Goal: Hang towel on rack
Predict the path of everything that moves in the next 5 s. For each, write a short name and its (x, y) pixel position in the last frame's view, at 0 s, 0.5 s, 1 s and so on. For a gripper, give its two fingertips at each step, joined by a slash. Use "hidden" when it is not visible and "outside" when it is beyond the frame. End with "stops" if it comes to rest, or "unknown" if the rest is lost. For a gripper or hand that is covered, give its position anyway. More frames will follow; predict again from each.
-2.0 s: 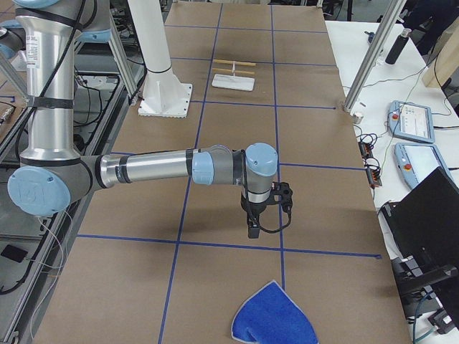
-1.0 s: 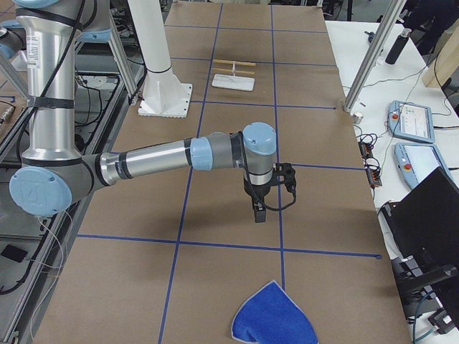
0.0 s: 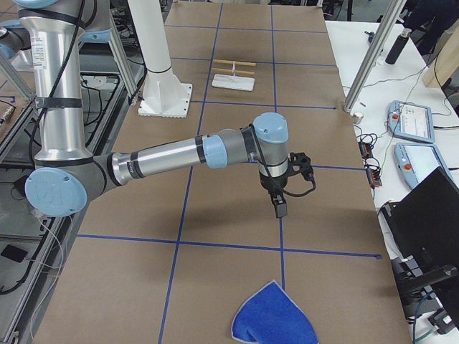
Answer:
blue and grey towel: (275, 321) (275, 321) (275, 321) (275, 321) (275, 321) (275, 321) (275, 322) (281, 314) (290, 300) (307, 241) (303, 186)
robot's left gripper: outside outside outside outside outside outside outside outside outside outside (288, 1)/(285, 5)
robot's right gripper: (272, 194)/(280, 217) (277, 241)/(286, 265) (274, 260)/(284, 281) (272, 269)/(280, 284) (273, 274)/(281, 287) (271, 280)/(277, 291) (268, 286)/(271, 293) (273, 286)/(273, 287) (299, 267)/(299, 267) (320, 217)/(320, 218) (319, 156)/(319, 157)

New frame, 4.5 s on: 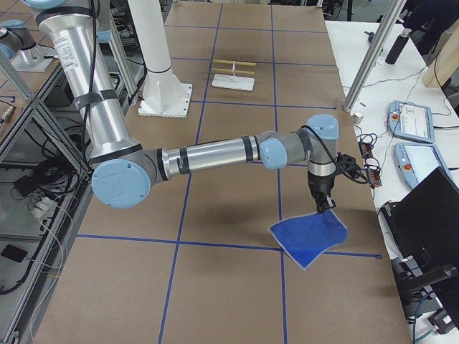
blue and grey towel: (308, 236) (302, 181) (296, 127) (295, 105) (288, 94) (281, 86) (274, 79) (271, 77) (268, 74) stops
robot's left gripper: outside (289, 2)/(286, 6) (292, 17)/(294, 18) (281, 44)/(284, 42) (271, 57)/(278, 53) (267, 63)/(278, 60) (267, 66)/(279, 61) (269, 66)/(282, 61) (269, 68)/(280, 64) (269, 68)/(280, 64) (266, 70)/(277, 66)
robot's right gripper: (320, 212)/(321, 212) (318, 151)/(318, 151) (306, 104)/(306, 104) (303, 80)/(302, 80) (298, 65)/(298, 65) (285, 58)/(285, 58) (275, 56)/(275, 56) (268, 50)/(268, 50) stops

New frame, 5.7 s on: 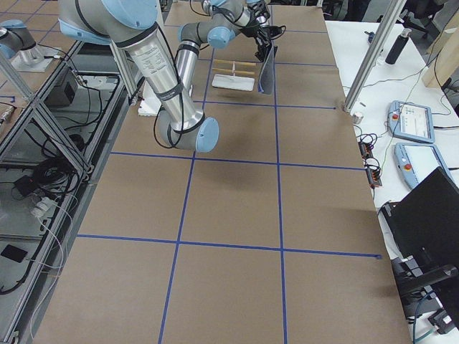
blue and grey towel: (267, 73) (266, 73) (270, 72) (275, 70) (263, 66) (250, 61) (246, 61) (246, 64) (247, 67) (248, 66) (256, 73)
robot's left gripper: (269, 71)/(271, 71) (270, 70)/(270, 70) (274, 67)/(274, 67) (281, 59)/(281, 59) (265, 51)/(265, 51) (249, 46)/(249, 46) (242, 52)/(242, 52) (240, 58)/(240, 58) (242, 61)/(242, 61) (247, 58)/(244, 58) (253, 52)/(250, 53)
robot's right gripper: (271, 47)/(271, 48) (270, 45)/(271, 48) (267, 41)/(269, 55) (271, 54)/(272, 69) (287, 80)/(289, 94) (304, 108)/(309, 123) (311, 145)/(321, 162) (314, 156)/(324, 173) stops

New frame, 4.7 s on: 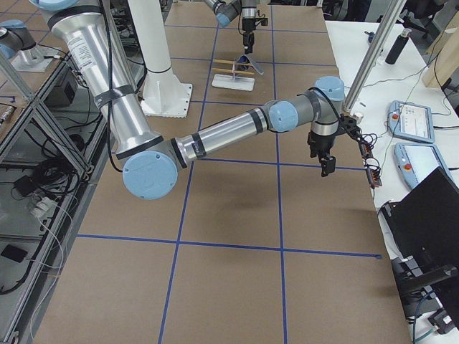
blue and grey towel: (248, 65) (258, 75) (258, 75) (258, 75) (259, 76) (259, 76) (259, 76) (253, 70) (247, 64) (241, 59) (238, 64)
robot's left gripper: (250, 55)/(246, 55) (254, 52)/(251, 53) (255, 52)/(252, 54) (265, 59)/(264, 62) (267, 64)/(266, 69) (262, 71)/(261, 74) (264, 70)/(263, 70) (266, 49)/(266, 49) (255, 37)/(255, 37) (234, 47)/(234, 48) (226, 57)/(225, 57)
robot's right gripper: (313, 158)/(324, 175) (312, 157)/(322, 175) (311, 158)/(321, 176) (310, 159)/(320, 177) (310, 159)/(320, 178) (309, 161)/(319, 179) (309, 160)/(319, 178) (312, 164)/(321, 183) (312, 169)/(321, 190) stops

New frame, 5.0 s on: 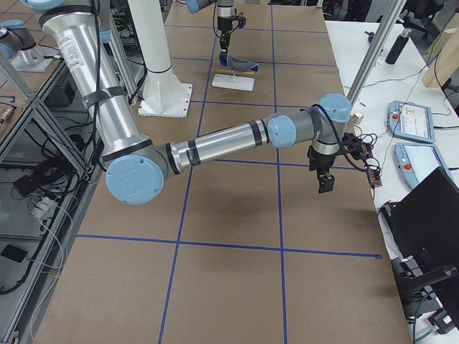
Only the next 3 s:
blue and grey towel: (238, 64) (237, 74) stops
robot's left gripper: (226, 56)/(225, 57) (230, 51)/(227, 55) (256, 35)/(252, 40) (286, 9)/(279, 17) outside outside outside
robot's right gripper: (312, 171)/(321, 192) (312, 172)/(321, 193) (308, 191)/(316, 214) (291, 218)/(295, 244) (283, 229)/(287, 255) (277, 234)/(280, 261) (274, 234)/(278, 262)

